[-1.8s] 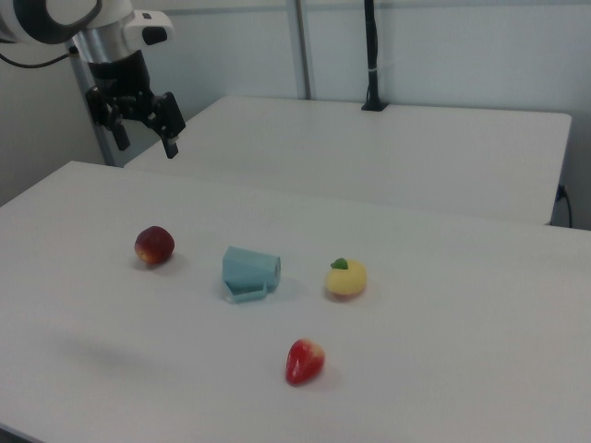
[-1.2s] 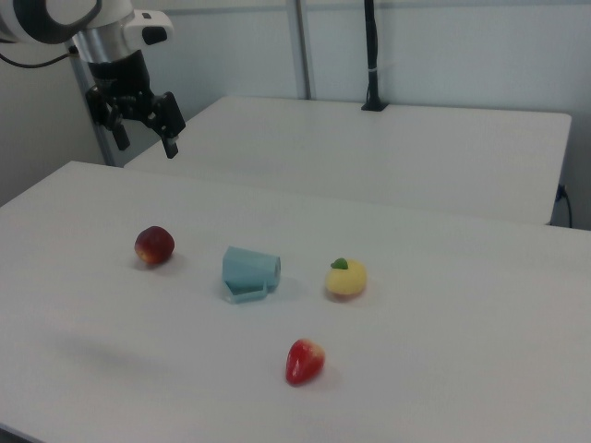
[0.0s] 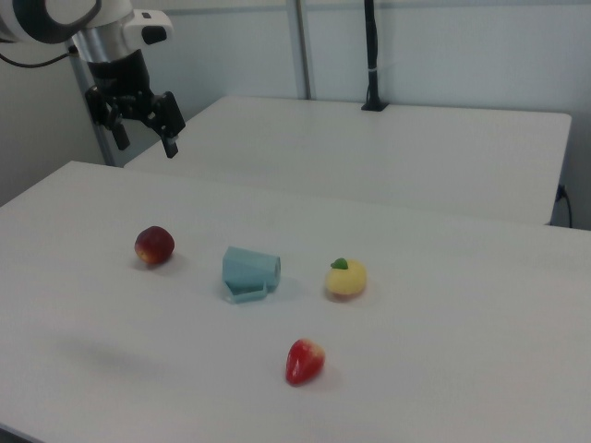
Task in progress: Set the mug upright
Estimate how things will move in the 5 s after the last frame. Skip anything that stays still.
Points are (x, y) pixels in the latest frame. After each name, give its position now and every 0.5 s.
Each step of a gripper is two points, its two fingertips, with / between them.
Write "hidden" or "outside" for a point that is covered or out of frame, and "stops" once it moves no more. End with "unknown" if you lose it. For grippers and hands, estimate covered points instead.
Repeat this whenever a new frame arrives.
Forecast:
gripper: (172, 155)/(128, 148) (172, 155)/(128, 148) (172, 155)/(128, 148) (175, 160)/(131, 158) (196, 183)/(157, 189) (211, 212)/(180, 222) (223, 240)/(199, 251) (235, 256)/(214, 268) (254, 262)/(234, 275) (269, 271)/(256, 280) (266, 266)/(261, 269)

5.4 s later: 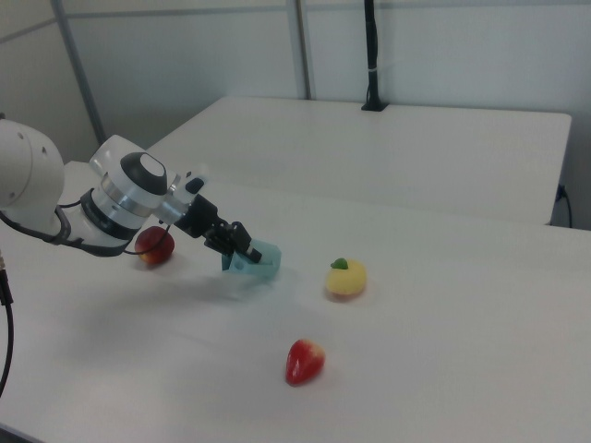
light blue mug: (251, 258) (237, 250) (222, 241) (215, 246) (218, 270) (220, 281) stops
gripper: (260, 259)/(257, 260) (243, 244)/(240, 243) (233, 234)/(230, 232) (224, 255)/(221, 252) (228, 287)/(226, 283) (225, 296)/(224, 292) (226, 301)/(223, 294) (228, 300)/(218, 275) (208, 258)/(191, 230) (171, 196)/(148, 169) (122, 171)/(90, 153)

